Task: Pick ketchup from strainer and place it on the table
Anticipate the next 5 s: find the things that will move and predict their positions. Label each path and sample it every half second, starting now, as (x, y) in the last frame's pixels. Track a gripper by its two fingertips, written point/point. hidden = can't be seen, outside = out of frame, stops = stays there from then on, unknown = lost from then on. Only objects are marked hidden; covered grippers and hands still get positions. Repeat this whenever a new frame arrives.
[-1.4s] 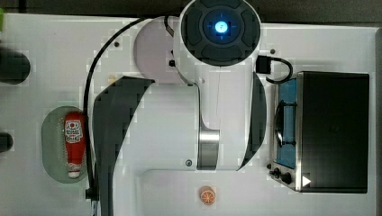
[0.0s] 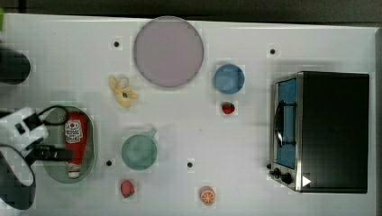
red ketchup bottle: (75, 142) (75, 142) (75, 142) (74, 142) (74, 139) (69, 138) (64, 123) (94, 106) hidden hidden hidden
gripper: (66, 153)/(31, 148) (60, 146)/(27, 147) (72, 144)/(41, 146) (87, 151)/(60, 150) (89, 141)/(67, 140) (80, 143)/(62, 142) (69, 132)/(48, 129) (111, 113)/(91, 104) (194, 112)/(180, 98) (220, 125)/(208, 110) (210, 140)/(193, 120)

